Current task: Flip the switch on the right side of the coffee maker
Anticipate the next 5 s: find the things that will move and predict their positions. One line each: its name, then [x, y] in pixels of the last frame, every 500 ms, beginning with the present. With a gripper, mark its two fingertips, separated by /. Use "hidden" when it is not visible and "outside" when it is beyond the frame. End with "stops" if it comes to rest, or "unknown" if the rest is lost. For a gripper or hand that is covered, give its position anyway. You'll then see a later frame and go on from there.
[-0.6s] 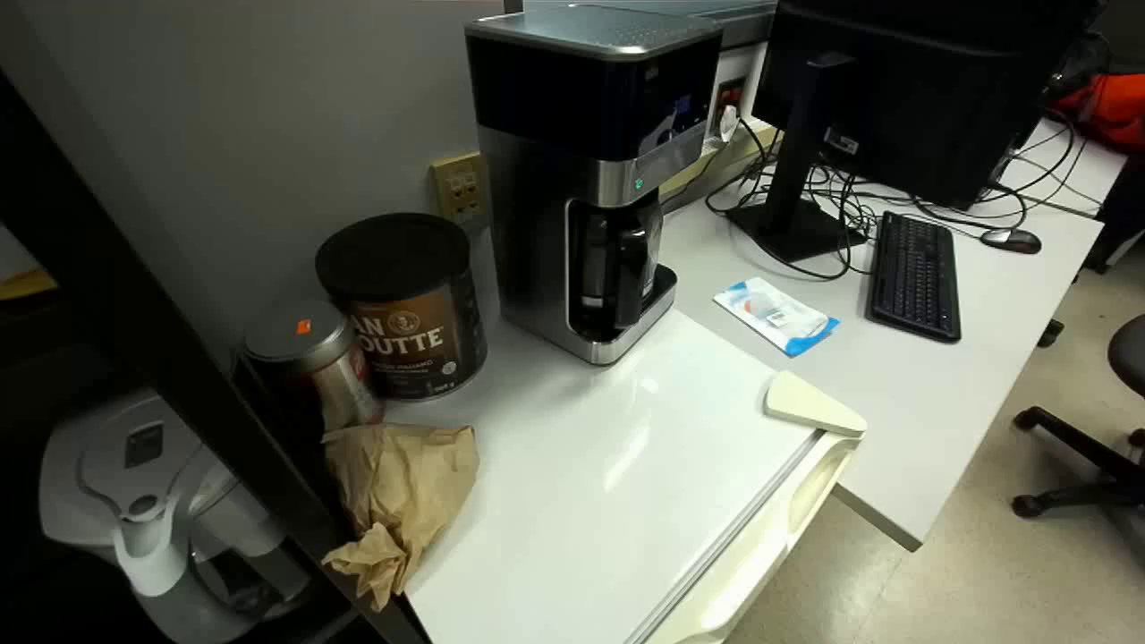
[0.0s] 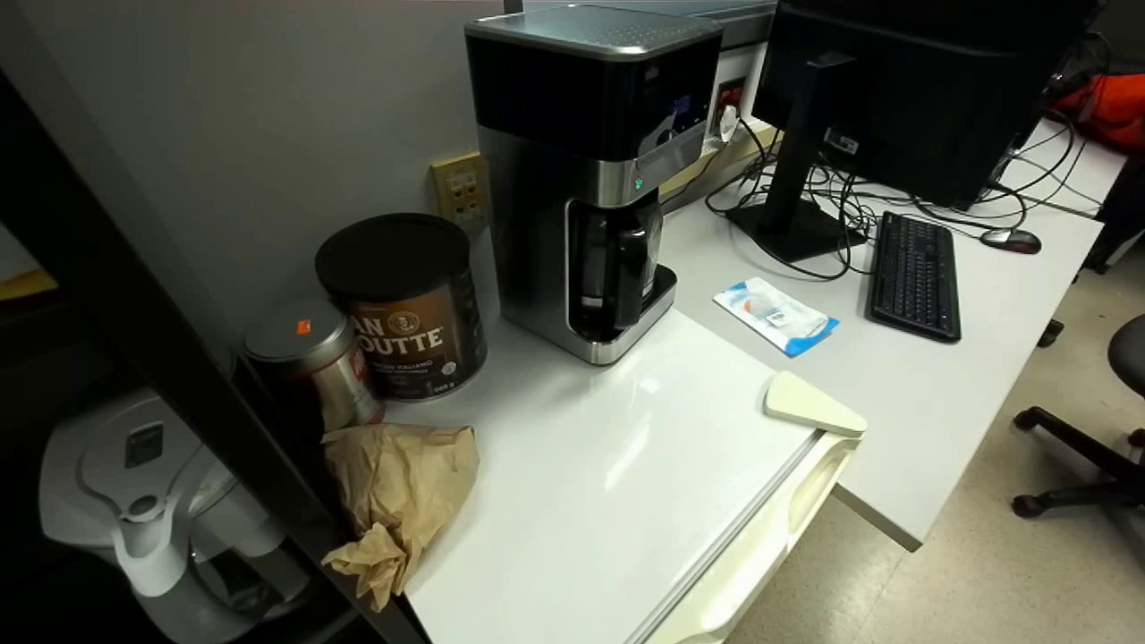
gripper: outside outside outside outside [976, 40]/[976, 41] [864, 76]/[864, 77] [801, 109]/[801, 110] [757, 120]/[757, 120] [730, 128]/[730, 128] [714, 127]/[714, 127] [712, 133]/[712, 133]

